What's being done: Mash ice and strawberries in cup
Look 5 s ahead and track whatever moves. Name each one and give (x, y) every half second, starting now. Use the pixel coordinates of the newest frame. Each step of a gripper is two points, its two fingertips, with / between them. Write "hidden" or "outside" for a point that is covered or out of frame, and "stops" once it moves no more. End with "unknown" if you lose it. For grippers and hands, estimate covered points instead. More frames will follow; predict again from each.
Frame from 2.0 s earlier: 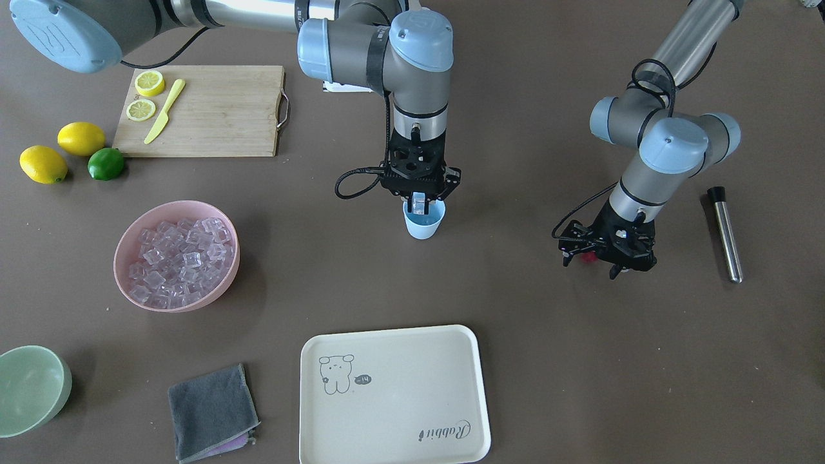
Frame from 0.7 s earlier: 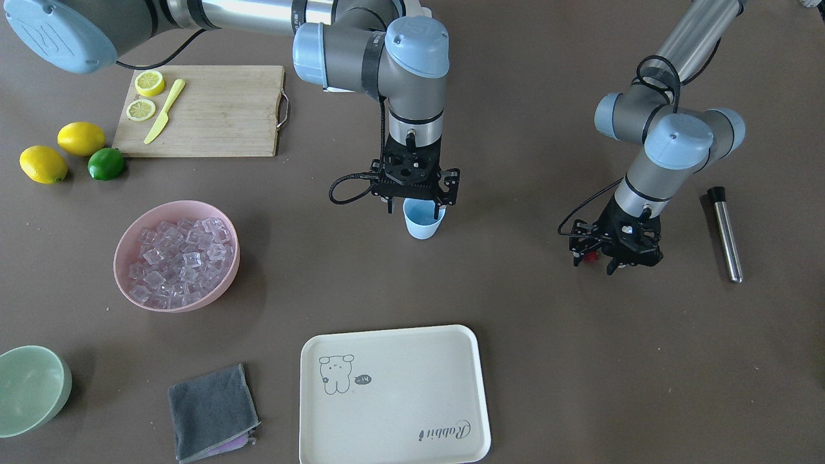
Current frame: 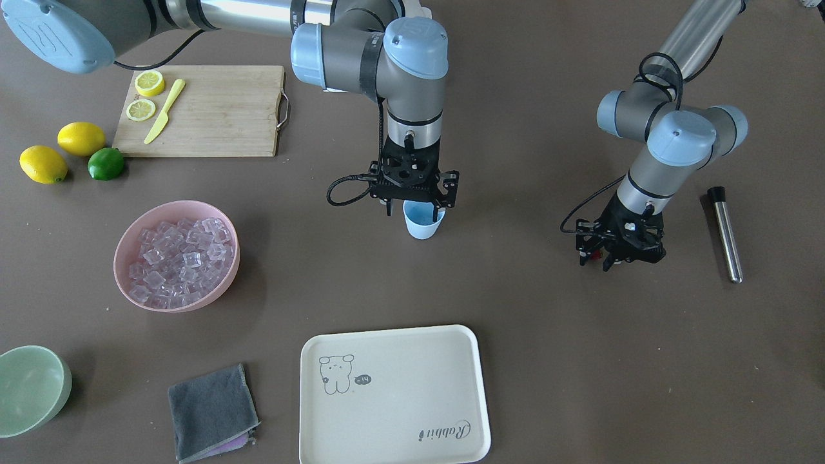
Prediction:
red strawberry: (594, 254) (593, 249) (593, 244) (592, 238) (592, 238) (591, 238) (587, 238) (580, 235) (538, 219) (476, 197) (439, 190)
robot's left gripper: (605, 265)/(584, 260) (600, 260)/(589, 257) (593, 257)/(593, 257) (601, 255)/(582, 251) (624, 246)/(581, 238) (610, 241)/(571, 234) (597, 242)/(574, 237) (590, 240)/(575, 236) (557, 224)/(541, 220) (477, 189)/(459, 185) (446, 193)/(429, 189)
robot's right gripper: (432, 221)/(390, 215) (428, 225)/(387, 219) (428, 226)/(386, 220) (425, 228)/(385, 221) (425, 227)/(385, 221) (424, 227)/(384, 221) (424, 227)/(384, 220) (425, 225)/(384, 219) (376, 223)/(333, 219) (200, 229)/(153, 231) (51, 206)/(2, 215)

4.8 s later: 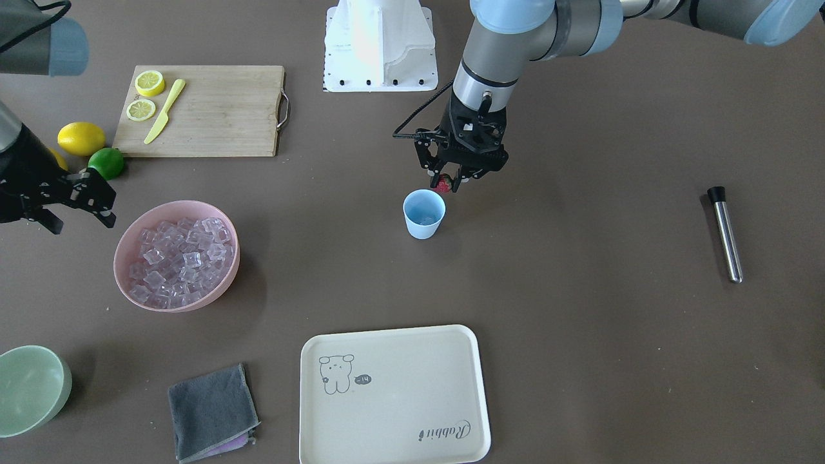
red strawberry: (443, 186) (435, 194) (427, 202) (421, 208) (416, 215) stops
robot's left gripper: (453, 189)/(435, 185) (443, 199)/(426, 195) (438, 206)/(421, 203) (432, 213)/(415, 209) (455, 212)/(410, 202) (597, 244)/(546, 236) (746, 248)/(695, 246) (770, 251)/(725, 249) (771, 250)/(727, 249) (765, 250)/(722, 248) (756, 251)/(718, 248)
robot's right gripper: (110, 223)/(61, 229) (5, 184)/outside outside outside outside outside outside outside outside stops

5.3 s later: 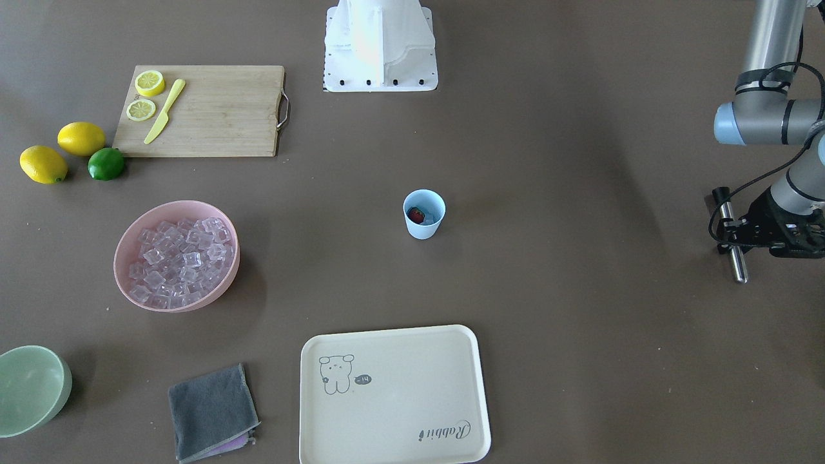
steel muddler with black tip: (731, 235) (721, 236) (692, 242) (661, 248) (605, 247) (442, 211) (412, 209) (411, 214) stops
robot's left gripper: (741, 251)/(720, 250) (728, 252)/(715, 251) (743, 272)/(728, 271) (734, 272)/(715, 272) (506, 251)/(485, 248) (418, 218)/(399, 215) (409, 218)/(392, 215) (415, 226)/(399, 222) (423, 234)/(407, 230) (414, 227)/(397, 222) (429, 243)/(412, 239)

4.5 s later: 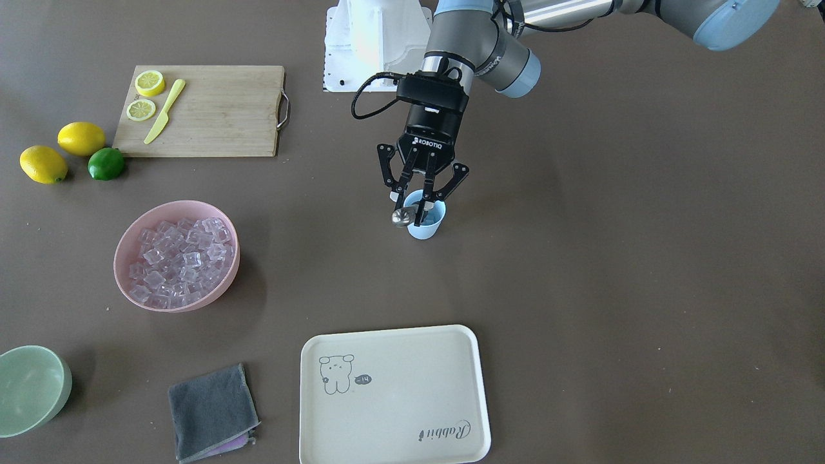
steel muddler with black tip: (409, 215) (410, 218) (412, 221) (413, 218) (414, 214) (471, 225) (534, 238) (597, 250) (724, 230) (780, 221) (772, 224)
robot's left gripper: (414, 227)/(397, 222) (429, 243)/(412, 238) (419, 237)/(403, 232) (418, 231)/(402, 226) (420, 225)/(404, 220) (418, 221)/(403, 216) (471, 222)/(454, 217) (663, 266)/(645, 261) (781, 246)/(765, 244) (791, 231)/(777, 230) (790, 233)/(776, 232)

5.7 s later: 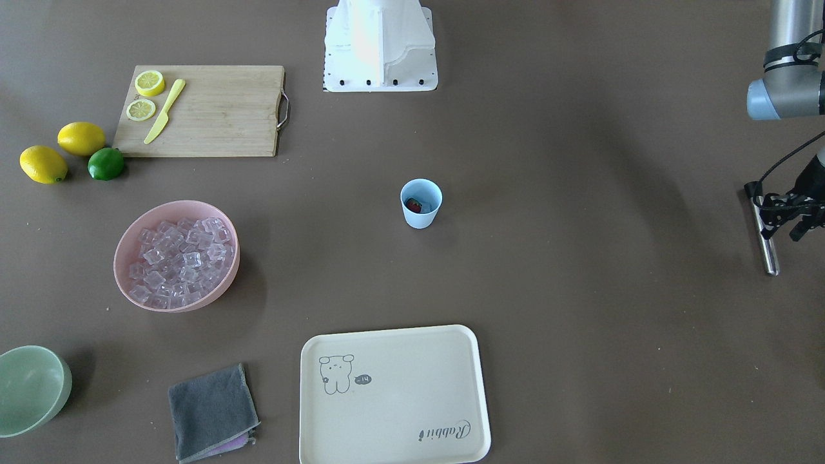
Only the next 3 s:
robot's left gripper: (793, 240)/(763, 238) (813, 239)/(768, 233) outside outside outside outside outside

